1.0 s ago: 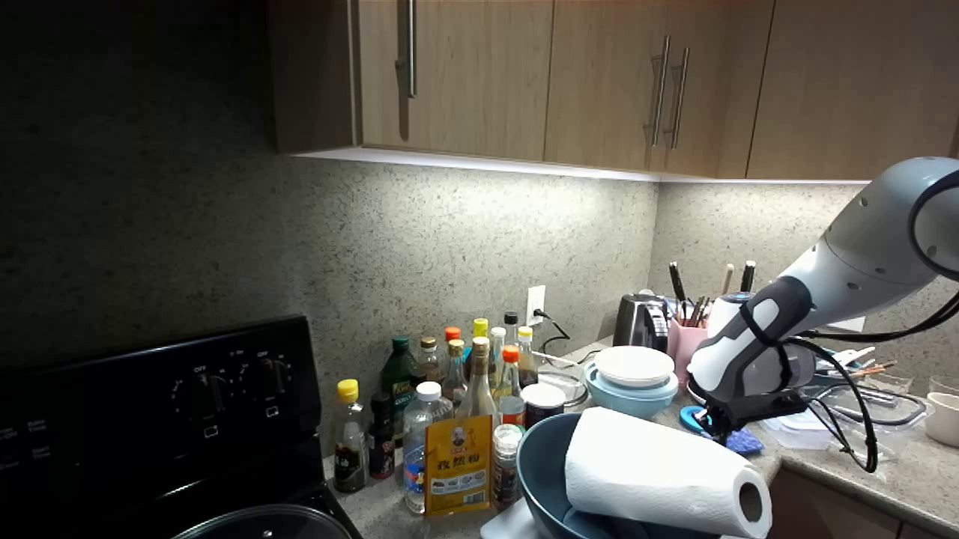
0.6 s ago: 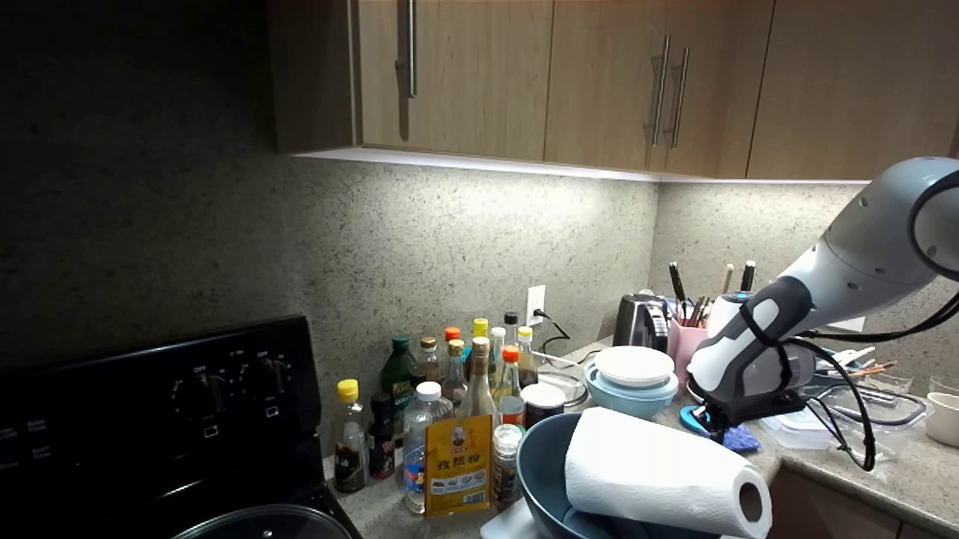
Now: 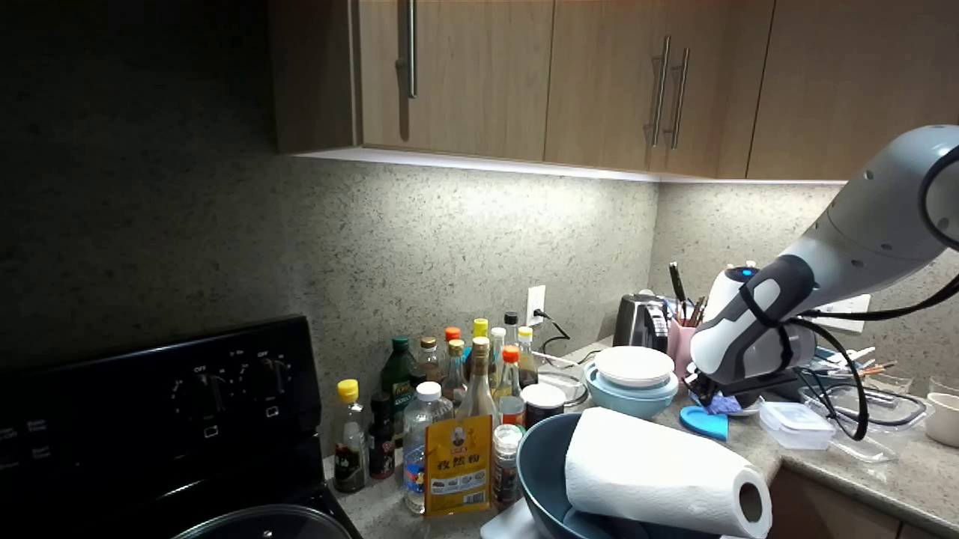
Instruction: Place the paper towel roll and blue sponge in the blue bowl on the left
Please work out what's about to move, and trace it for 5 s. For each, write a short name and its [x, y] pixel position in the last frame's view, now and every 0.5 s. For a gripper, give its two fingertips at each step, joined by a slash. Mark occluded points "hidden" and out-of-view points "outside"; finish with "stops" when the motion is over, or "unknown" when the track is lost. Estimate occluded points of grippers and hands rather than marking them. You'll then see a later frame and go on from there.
blue sponge: [721, 403] [722, 380] hidden hidden [691, 341] [680, 353] [670, 364] [649, 370] [632, 384] [618, 395] [604, 432]
gripper: [705, 404]/[705, 404] [706, 376]/[705, 376] [711, 342]/[710, 342] [693, 339]/[692, 340] [677, 336]/[677, 336] [664, 342]/[664, 342] [667, 364]/[666, 364] [649, 368]/[648, 368] [627, 383]/[627, 383] [618, 398]/[618, 398] [612, 400]/[612, 400]

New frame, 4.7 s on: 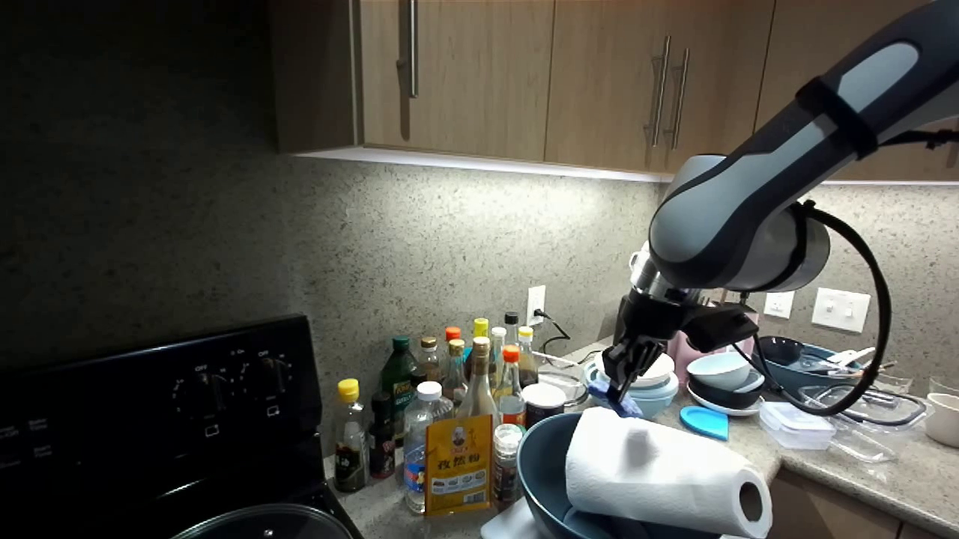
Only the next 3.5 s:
blue sponge: [613, 398] [597, 461] [581, 524] stops
gripper: [614, 399]/[614, 400] [615, 401]/[612, 403] [629, 398]/[611, 410] [641, 387]/[612, 405] stops

